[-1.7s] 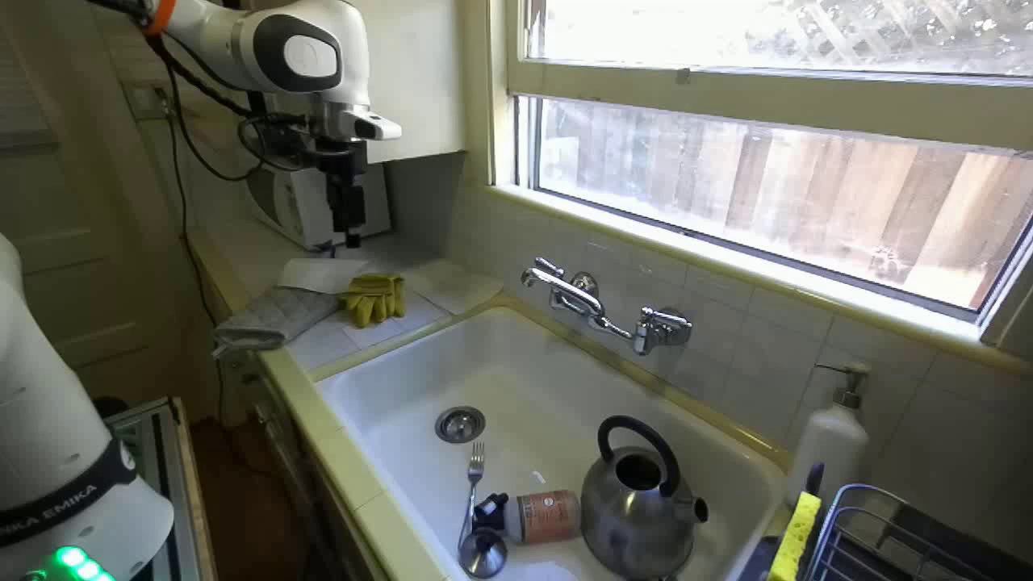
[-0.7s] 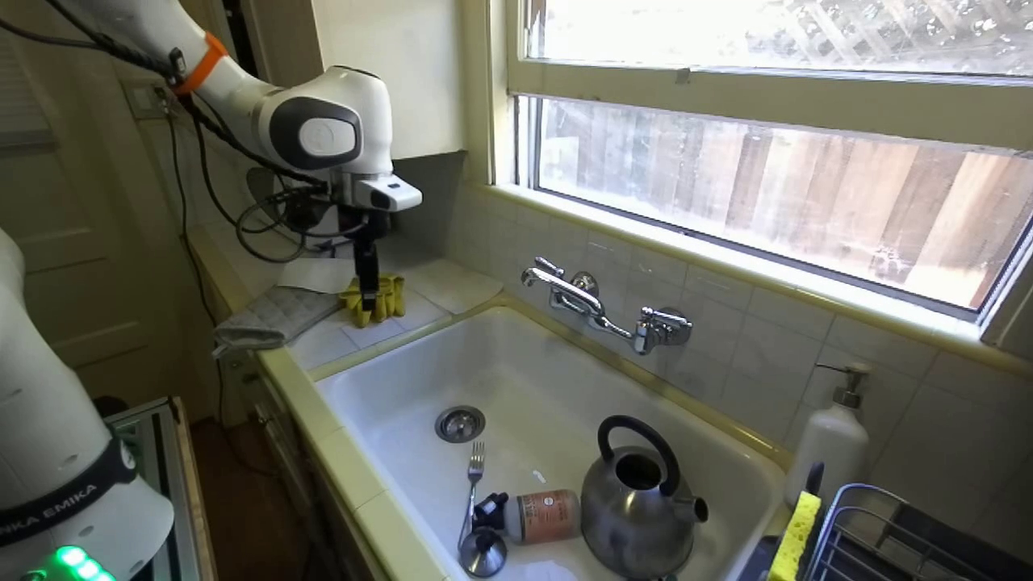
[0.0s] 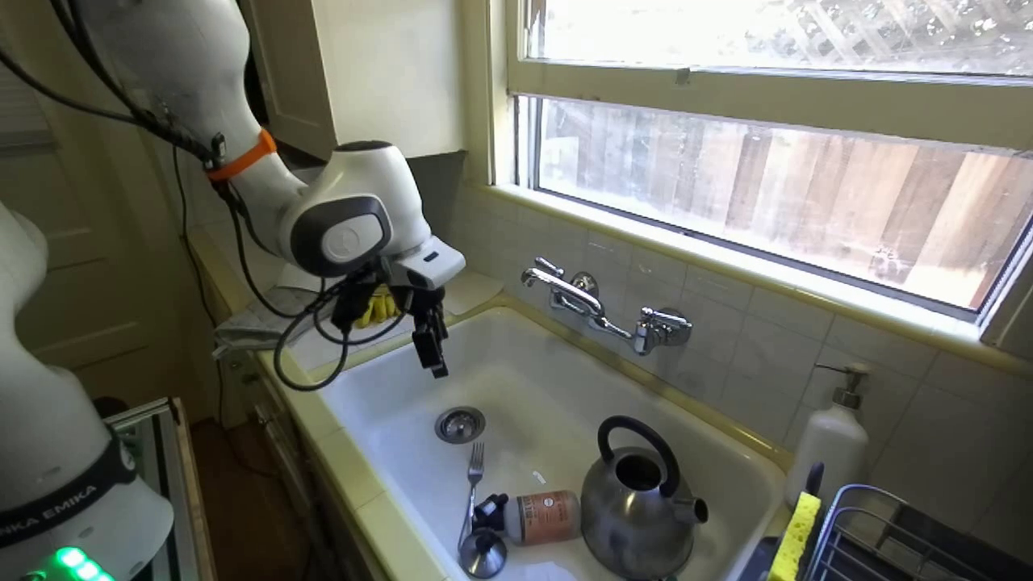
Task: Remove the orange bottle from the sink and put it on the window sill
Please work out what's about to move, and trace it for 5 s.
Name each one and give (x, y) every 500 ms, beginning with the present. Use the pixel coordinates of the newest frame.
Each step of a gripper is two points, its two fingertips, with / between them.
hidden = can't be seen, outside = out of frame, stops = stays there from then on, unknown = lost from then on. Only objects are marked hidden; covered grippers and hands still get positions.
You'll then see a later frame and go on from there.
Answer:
gripper: (442, 373)/(441, 339) (454, 446)/(462, 405) (463, 483)/(472, 441) (458, 515)/(468, 475) (464, 514)/(473, 475) (501, 500)/(505, 459) (506, 523)/(507, 479) (517, 528)/(515, 486) (521, 534)/(518, 491) (530, 532)/(526, 491) (534, 533)/(529, 493)

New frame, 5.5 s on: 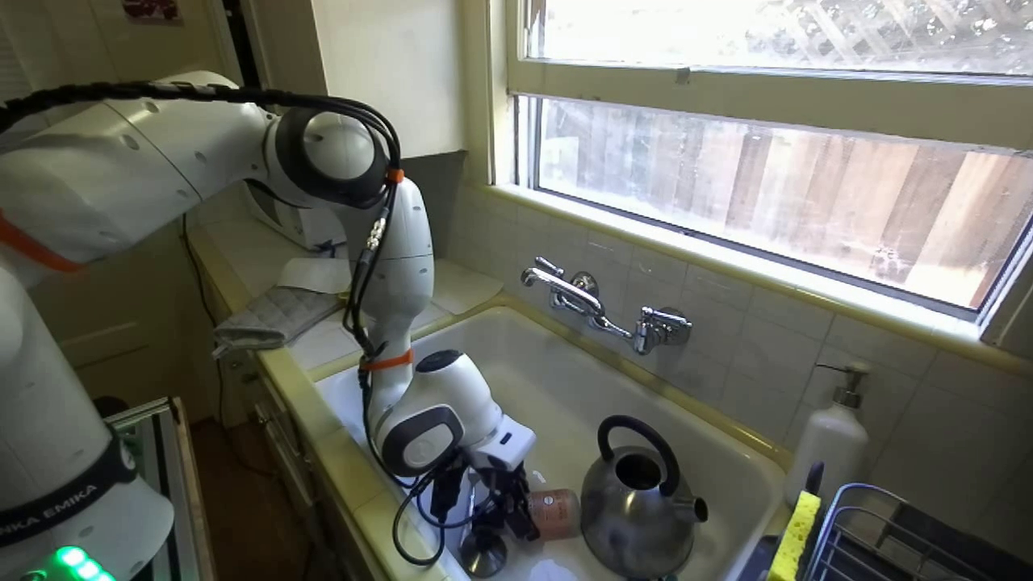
orange-labelled pump bottle: (537, 516) (535, 500) (534, 475) (547, 444) (561, 419) (575, 408) (597, 394) (637, 350) (654, 302) (656, 262) (655, 254)
gripper: (534, 535)/(529, 505) (533, 522)/(529, 492) (527, 499)/(520, 470) (546, 465)/(535, 438) (566, 437)/(548, 415) (568, 432)/(549, 411) (607, 420)/(581, 405) (652, 363)/(618, 369) (677, 303)/(641, 328) (683, 250)/(652, 289) (681, 244)/(651, 284)

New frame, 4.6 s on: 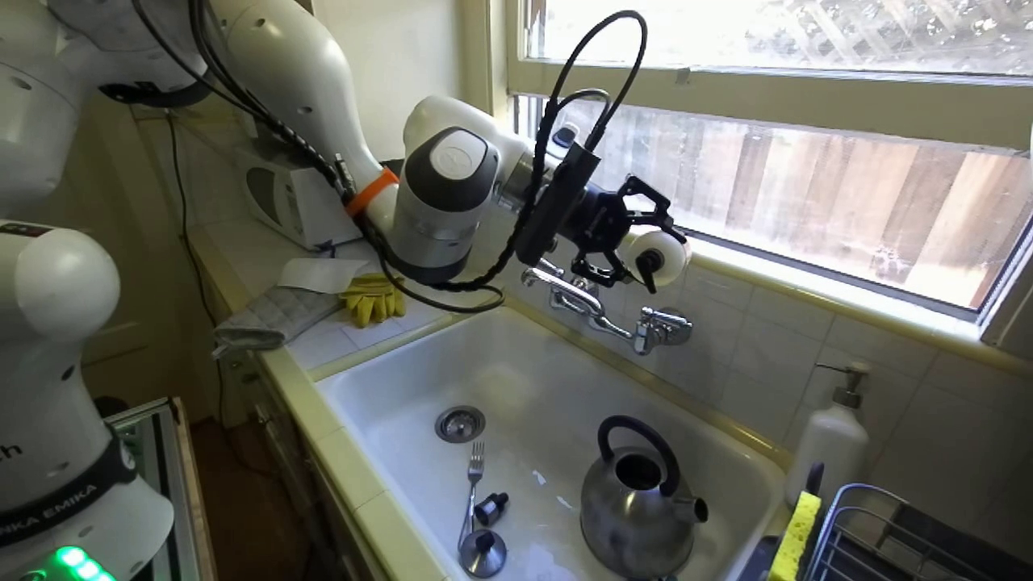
orange-labelled pump bottle: (655, 255) (655, 253) (662, 228) (669, 200) (675, 177) (672, 185) (668, 191) (664, 196) (657, 194) (651, 188) (649, 186)
gripper: (681, 246)/(651, 285) (680, 245)/(651, 285) (687, 204)/(664, 247) (689, 172)/(678, 215) (681, 163)/(682, 202) (676, 174)/(682, 209) (670, 180)/(680, 210) (667, 184)/(677, 214) (657, 185)/(668, 212) (651, 180)/(665, 203) (648, 179)/(665, 199)

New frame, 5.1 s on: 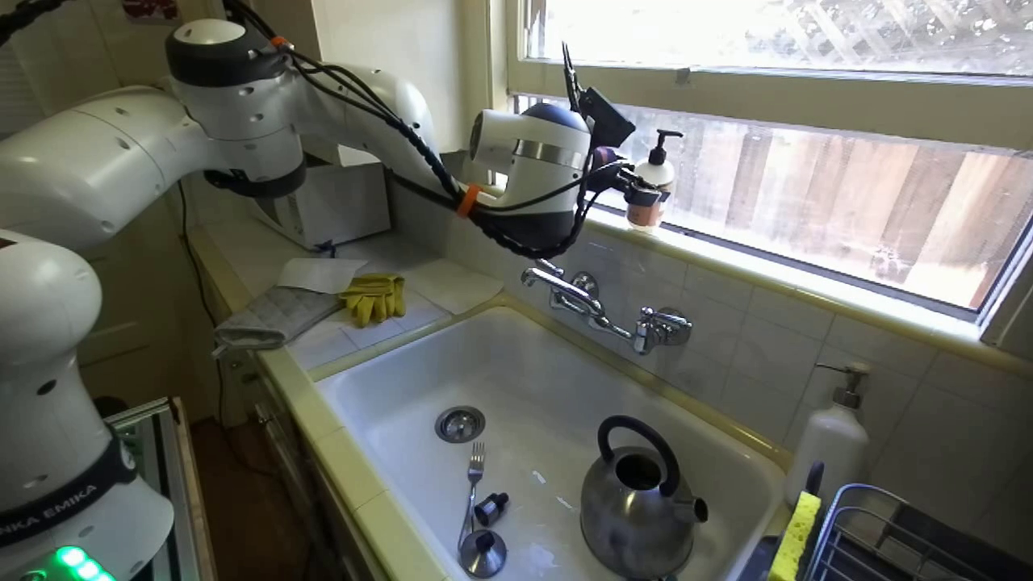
gripper: (647, 180)/(665, 198) (644, 181)/(664, 195) (640, 184)/(662, 193) (634, 184)/(660, 190) (626, 190)/(660, 197) (630, 178)/(664, 184) (629, 178)/(662, 185) (621, 167)/(653, 176) (613, 181)/(642, 194) (606, 177)/(631, 196) (592, 180)/(609, 211)

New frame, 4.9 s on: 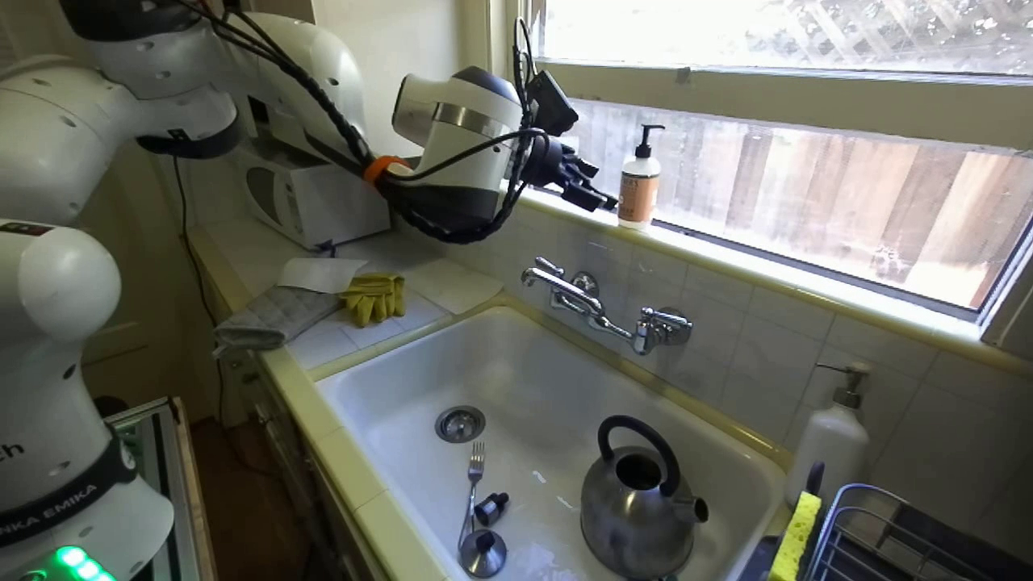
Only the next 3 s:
gripper: (594, 179)/(612, 207) (585, 188)/(590, 230) (596, 192)/(584, 242) (604, 205)/(576, 255) (607, 236)/(565, 277) (616, 248)/(564, 276) (612, 249)/(558, 261)

